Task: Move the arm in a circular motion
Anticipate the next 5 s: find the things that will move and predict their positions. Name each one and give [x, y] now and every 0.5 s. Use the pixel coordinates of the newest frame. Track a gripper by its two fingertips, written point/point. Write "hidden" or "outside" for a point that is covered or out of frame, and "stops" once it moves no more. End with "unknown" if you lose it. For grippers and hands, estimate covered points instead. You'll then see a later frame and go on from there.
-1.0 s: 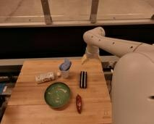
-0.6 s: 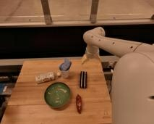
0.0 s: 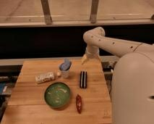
robot's right gripper: [82, 64]/[97, 61] [82, 64]/[97, 61] [82, 64]/[97, 61] [82, 60]/[96, 57] [72, 52]/[85, 48] [61, 56]/[74, 50] [62, 66]/[76, 58] [78, 68]/[94, 63] [91, 60]/[106, 57] [84, 56]/[99, 53] [70, 60]/[84, 54]

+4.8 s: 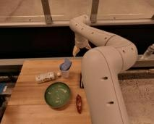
robot's right gripper: [75, 57]/[89, 52] [68, 65]/[82, 58] [78, 70]/[93, 64] [91, 65]/[107, 62] [89, 57]/[104, 54] [77, 54]/[91, 50] [70, 60]/[83, 53] [67, 71]/[81, 62] [76, 73]/[91, 66] [86, 64]/[101, 59] [80, 58]/[94, 53]

